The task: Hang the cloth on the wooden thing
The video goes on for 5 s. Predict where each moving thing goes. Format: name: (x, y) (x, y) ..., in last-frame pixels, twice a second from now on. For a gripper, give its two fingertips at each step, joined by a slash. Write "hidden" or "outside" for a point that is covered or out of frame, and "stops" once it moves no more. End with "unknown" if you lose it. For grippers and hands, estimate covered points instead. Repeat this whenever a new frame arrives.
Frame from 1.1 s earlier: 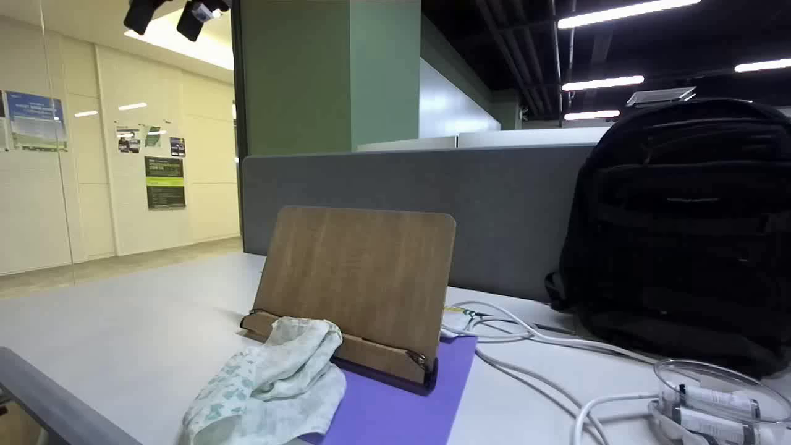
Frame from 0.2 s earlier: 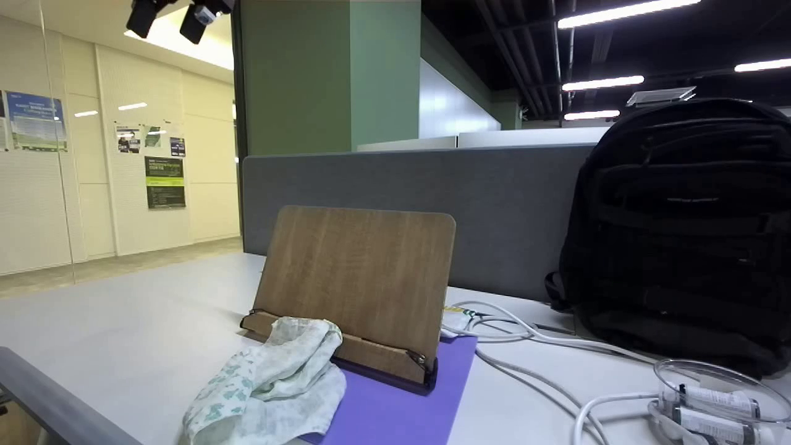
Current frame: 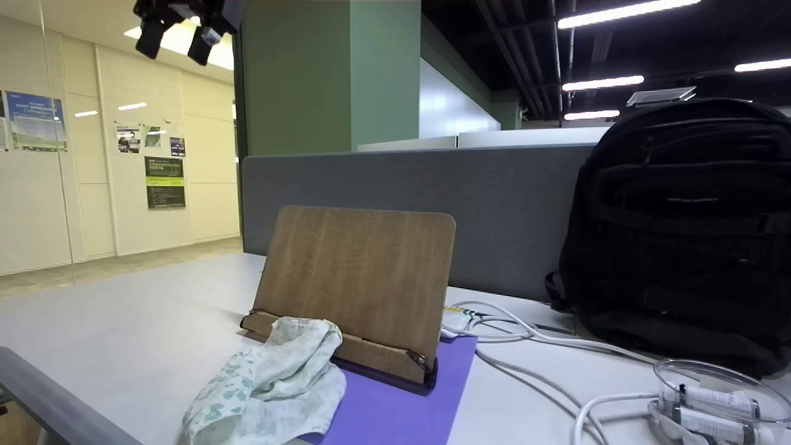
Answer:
white cloth with green pattern: (268, 386) (268, 386) (268, 386) (268, 386) (268, 386) (268, 386) (268, 386) (268, 386) (269, 386) (276, 381) (288, 314)
gripper: (196, 62)/(148, 56) (244, 157)/(196, 152) (261, 237)/(209, 235) (241, 279)/(186, 276) (267, 286)/(208, 292) (254, 343)/(195, 341) (240, 389)/(179, 382) (248, 400)/(202, 394) (239, 398)/(225, 396) (250, 353)/(250, 353) (295, 231)/(294, 231)

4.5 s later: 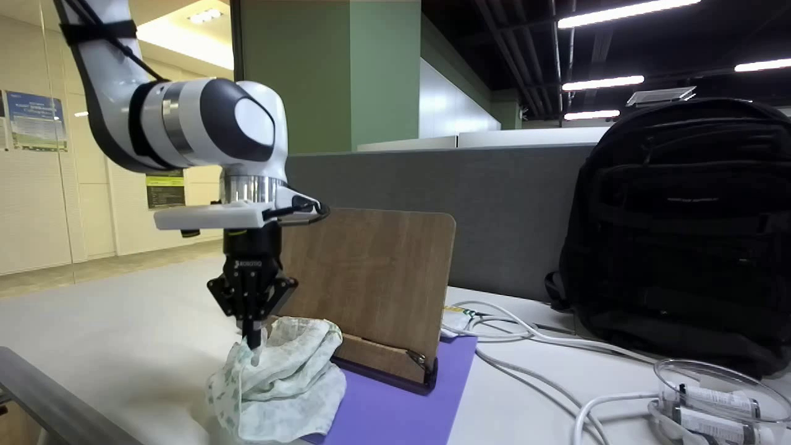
white cloth with green pattern: (277, 381) (289, 310) (302, 267) (314, 267) (354, 271) (377, 258) (373, 237) (372, 237) (372, 240) stops
gripper: (253, 346)/(252, 346) (296, 222)/(296, 222) (307, 152)/(307, 152) (318, 155)/(318, 155) (387, 160)/(386, 160) (389, 162)/(389, 163) (386, 155)/(386, 155) (401, 166)/(400, 166) (414, 182)/(413, 182) (427, 187)/(424, 188) (438, 171)/(421, 181)

